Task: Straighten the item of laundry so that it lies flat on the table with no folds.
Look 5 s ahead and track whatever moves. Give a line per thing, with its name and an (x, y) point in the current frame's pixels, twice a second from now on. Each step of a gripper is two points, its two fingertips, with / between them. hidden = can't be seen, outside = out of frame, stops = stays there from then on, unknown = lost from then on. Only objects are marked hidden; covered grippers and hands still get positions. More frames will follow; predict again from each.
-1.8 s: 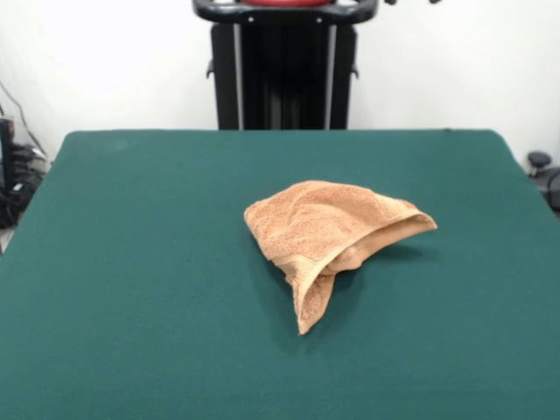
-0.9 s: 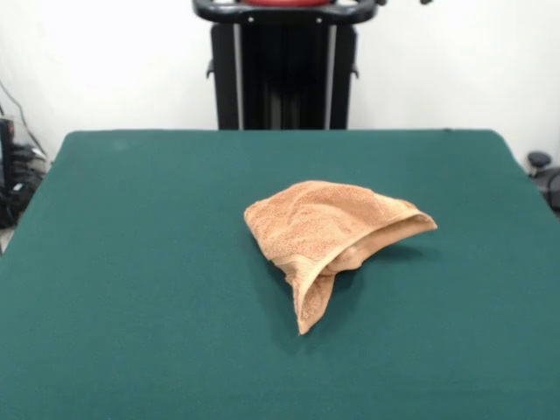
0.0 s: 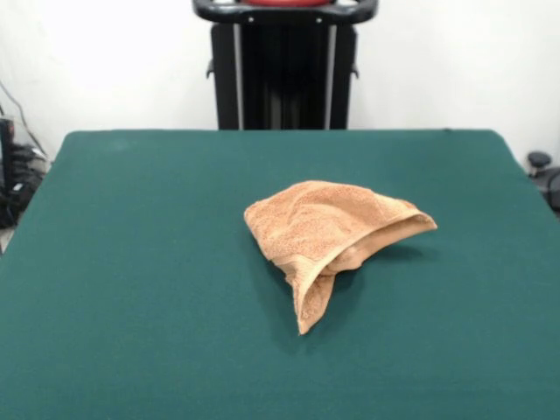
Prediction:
gripper: outside outside outside (382, 12)/(348, 12) (391, 32)/(359, 32) (400, 49)/(370, 50) (398, 55)/(368, 56) (404, 37)/(373, 37) (428, 67)/(395, 68) (432, 139)/(400, 141) (412, 184)/(382, 186)

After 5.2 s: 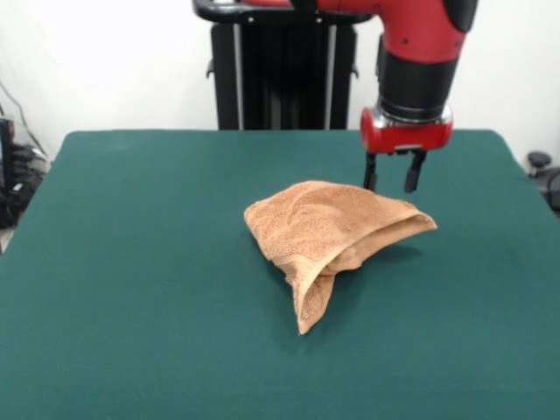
orange towel: (326, 234) (324, 239) (320, 254) stops
gripper: (408, 192)/(379, 195) (406, 207)/(376, 209) (405, 210)/(372, 211) (374, 197)/(338, 195) (375, 174)/(341, 175) (373, 135)/(343, 137) (381, 121)/(351, 123) (363, 114)/(335, 113) (355, 86)/(330, 79) (329, 98)/(297, 90) (312, 146)/(276, 140)

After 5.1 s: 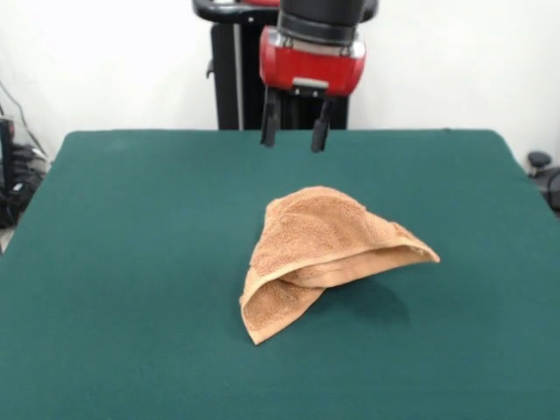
gripper: (330, 164)/(295, 163) (377, 173)/(342, 179) (416, 166)/(383, 175) (441, 139)/(411, 145) (417, 130)/(387, 134) (401, 131)/(370, 134) (392, 138)/(360, 141) (388, 152)/(354, 154) (389, 155)/(355, 156) stops

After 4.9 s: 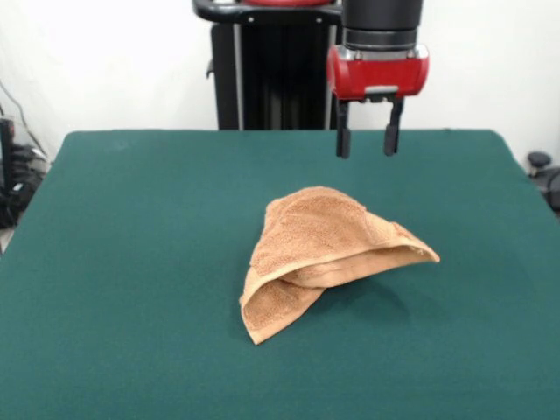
gripper: (389, 155)/(355, 157) (395, 160)/(361, 163) (399, 183)/(367, 186) (395, 196)/(364, 199) (388, 200)/(359, 204) (387, 200)/(358, 203) (389, 196)/(359, 199) (390, 187)/(357, 190) (392, 182)/(359, 185) (391, 181)/(358, 183) (393, 176)/(359, 177)

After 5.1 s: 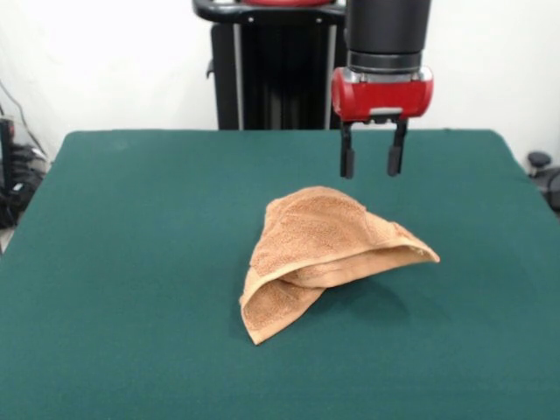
gripper: (393, 175)/(358, 177) (391, 175)/(357, 177) (365, 177)/(330, 178) (285, 179)/(250, 177) (270, 180)/(236, 179) (274, 181)/(240, 179) (288, 181)/(254, 180) (328, 180)/(295, 181) (331, 184)/(299, 185) (333, 182)/(301, 184) (335, 143)/(303, 144)

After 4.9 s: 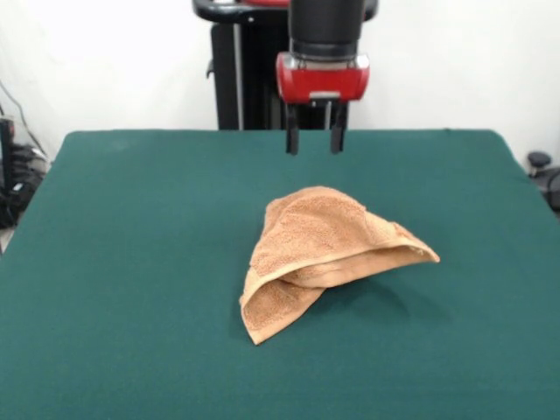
orange towel: (320, 255) (320, 255) (320, 255) (319, 257) (313, 266) (310, 270) (310, 270) (313, 262) stops
gripper: (334, 150)/(302, 151) (343, 147)/(310, 148) (359, 182)/(326, 183) (355, 210)/(321, 212) (350, 231)/(316, 233) (349, 238)/(314, 239) (348, 234)/(313, 236) (345, 187)/(309, 188) (321, 144)/(286, 144) (316, 122)/(282, 122) (316, 114)/(283, 114)

